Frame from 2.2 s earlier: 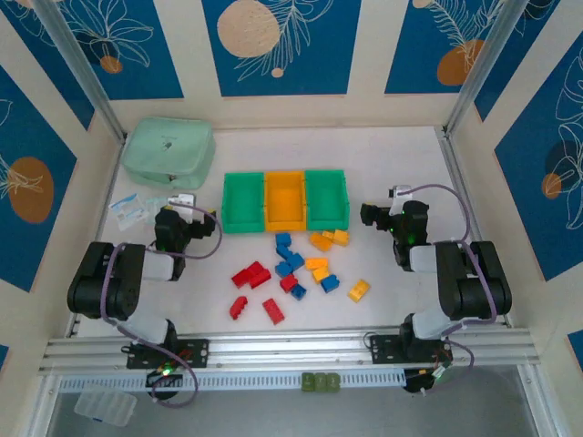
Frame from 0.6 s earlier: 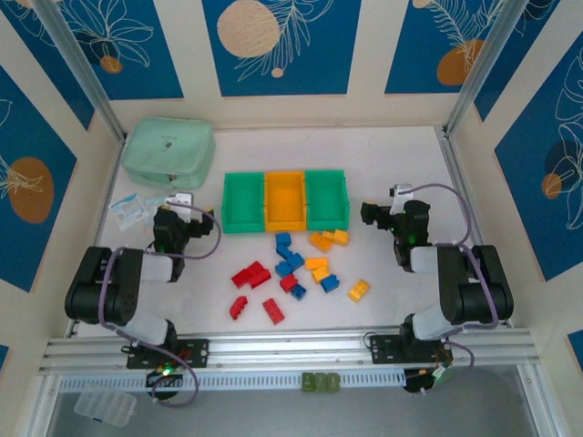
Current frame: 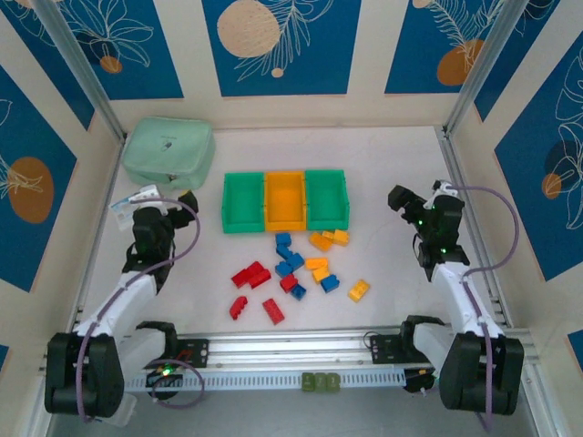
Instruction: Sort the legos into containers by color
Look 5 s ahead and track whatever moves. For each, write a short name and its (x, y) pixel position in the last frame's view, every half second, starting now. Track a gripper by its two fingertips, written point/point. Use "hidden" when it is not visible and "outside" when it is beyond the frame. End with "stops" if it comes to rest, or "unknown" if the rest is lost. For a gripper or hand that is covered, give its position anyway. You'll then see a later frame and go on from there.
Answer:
yellow lego brick: (341, 238) (341, 238) (341, 238) (341, 238) (339, 239) hidden hidden hidden (243, 203) (238, 200) (237, 199)
robot's left gripper: (153, 203)/(184, 193) (163, 223)/(190, 209) (207, 234)/(233, 228) (236, 236)/(262, 235) (239, 231)/(266, 229) (238, 230)/(265, 229) (232, 228)/(259, 226) (209, 238)/(239, 234) (202, 245)/(234, 240) (214, 242)/(245, 238) (237, 241)/(266, 241)
robot's right gripper: (400, 190)/(426, 205) (373, 198)/(400, 212) (343, 228)/(373, 236) (335, 238)/(362, 246) (335, 234)/(354, 239) (340, 238)/(353, 241) (342, 235)/(352, 236) (285, 208)/(294, 207) (243, 191)/(257, 188) (267, 200)/(288, 196) (316, 240)/(340, 238)

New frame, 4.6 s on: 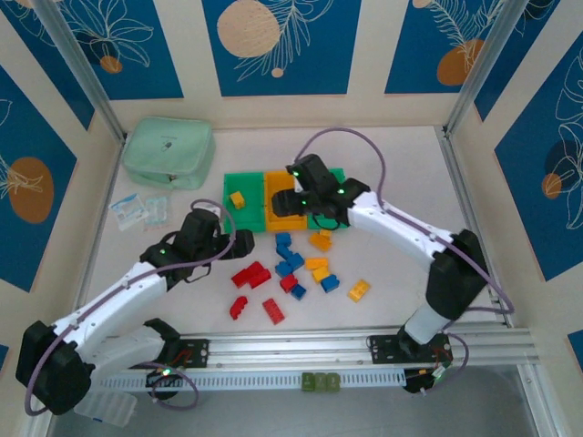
long yellow lego brick: (321, 241) hidden hidden hidden hidden hidden hidden (251, 209) stops
robot's left gripper: (219, 242)/(249, 238) (240, 241)/(269, 240) (240, 239)/(269, 238) (238, 236)/(268, 235) (235, 234)/(265, 233) (222, 231)/(253, 228) (200, 244)/(232, 240) (198, 247)/(231, 242) (217, 243)/(248, 241) (243, 238)/(273, 238) (251, 234)/(280, 234)
robot's right gripper: (280, 204)/(301, 200) (317, 244)/(342, 242) (311, 246)/(336, 243) (308, 251)/(327, 246) (312, 250)/(322, 247) (299, 238)/(308, 234) (253, 209)/(261, 205) (247, 199)/(264, 192) (287, 213)/(309, 207) (325, 236)/(351, 238) (323, 237)/(345, 239)

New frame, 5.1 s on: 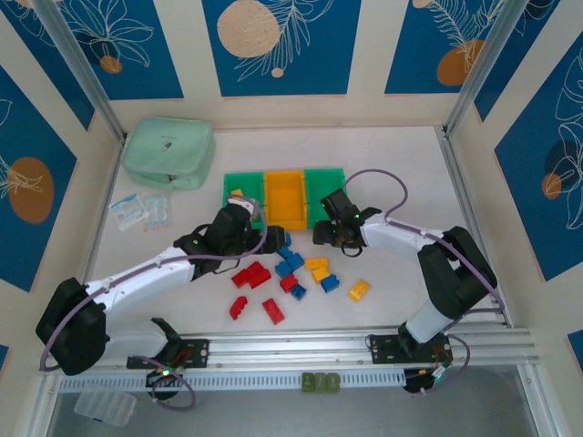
robot's left gripper: (251, 234)/(280, 234) (250, 233)/(279, 233) (249, 232)/(278, 232) (240, 230)/(271, 229) (214, 239)/(246, 237) (206, 244)/(239, 242) (219, 245)/(250, 243) (241, 242)/(271, 241) (247, 239)/(277, 237) stops
robot's right gripper: (322, 237)/(344, 238) (319, 232)/(334, 232) (321, 234)/(331, 234) (312, 230)/(321, 229) (259, 204)/(268, 201) (242, 188)/(259, 183) (269, 207)/(291, 200) (309, 252)/(333, 246) (311, 265)/(337, 258) (304, 264)/(331, 257) (308, 264)/(329, 258)

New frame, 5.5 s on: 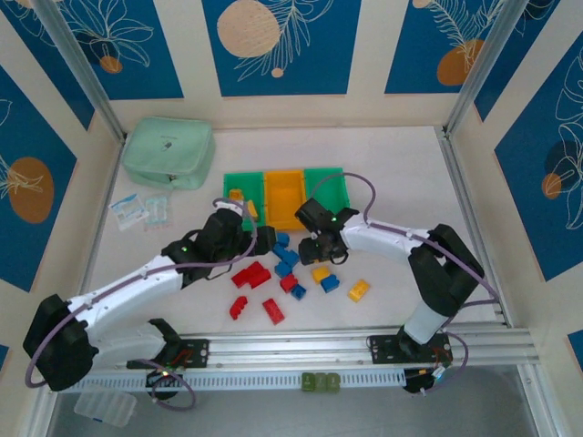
long yellow lego brick: (313, 256) hidden (246, 200) (243, 210) stops
yellow lego brick: (321, 274) (321, 274) (321, 274) (321, 274) (321, 274) (321, 274) (321, 274) (319, 270) (312, 256) hidden hidden
robot's left gripper: (241, 235)/(271, 234) (214, 237)/(246, 235) (200, 245)/(234, 242) (211, 245)/(243, 242) (233, 246)/(264, 244) (242, 244)/(271, 242) (242, 244)/(271, 241) (240, 242)/(269, 240) (227, 240)/(257, 237) (205, 248)/(237, 244) (202, 249)/(234, 245)
robot's right gripper: (310, 257)/(328, 252) (275, 214)/(293, 208) (240, 189)/(261, 180) (260, 205)/(284, 194) (303, 248)/(329, 239) (308, 274)/(333, 265) (312, 275)/(331, 267) (314, 273)/(327, 267) (299, 242)/(311, 237) (254, 203)/(266, 197) (241, 189)/(261, 179)

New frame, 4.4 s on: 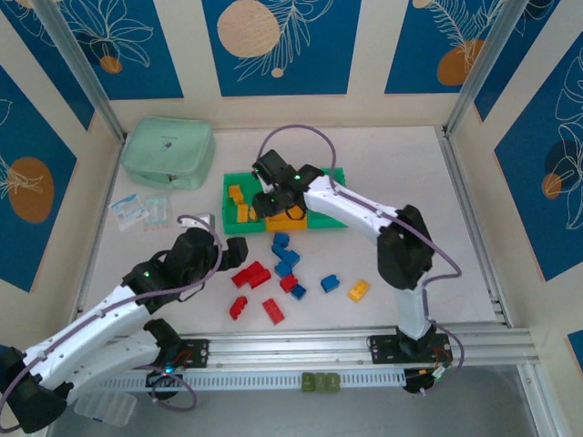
long yellow lego brick: (359, 290) (359, 290) (359, 290) (359, 290) (359, 290) (355, 289) (354, 288) (328, 269) (283, 236) (239, 203) (237, 207)
robot's left gripper: (209, 246)/(241, 242) (201, 249)/(234, 245) (218, 248)/(249, 247) (249, 246)/(279, 251) (262, 246)/(290, 254) (262, 246)/(291, 254) (263, 245)/(291, 253) (252, 243)/(282, 250) (218, 247)/(252, 249) (207, 249)/(241, 249) (220, 246)/(253, 248)
robot's right gripper: (263, 209)/(274, 204) (239, 188)/(258, 179) (272, 208)/(299, 199) (335, 260)/(367, 260) (352, 288)/(378, 296) (345, 285)/(364, 292) (349, 289)/(362, 293) (344, 272)/(355, 275) (279, 219)/(290, 218) (238, 192)/(258, 187) (270, 208)/(293, 203)

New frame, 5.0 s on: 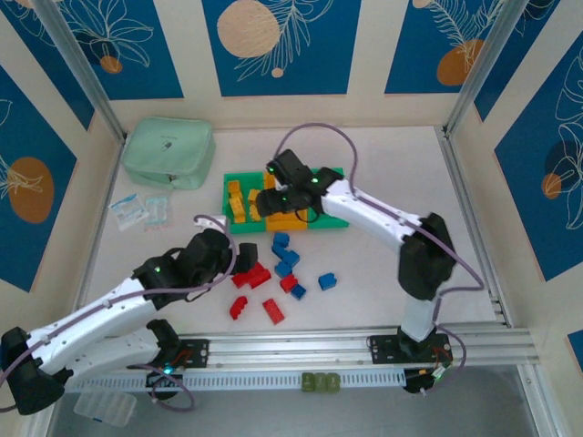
blue lego brick: (327, 281) (327, 281) (320, 269) (313, 257) (302, 236) (287, 201) (285, 194) stops
robot's left gripper: (217, 246)/(251, 247) (248, 247)/(279, 251) (252, 245)/(282, 249) (252, 245)/(282, 249) (241, 239)/(273, 242) (224, 247)/(257, 248) (221, 245)/(254, 246) (228, 244)/(260, 244) stops
robot's right gripper: (266, 206)/(288, 200) (314, 257)/(340, 253) (315, 280)/(337, 274) (321, 277)/(334, 273) (298, 232)/(310, 229) (277, 190)/(293, 187) (278, 198)/(300, 192) (291, 237)/(316, 231) (283, 254)/(307, 248) (285, 257)/(307, 254) (296, 258)/(311, 256)

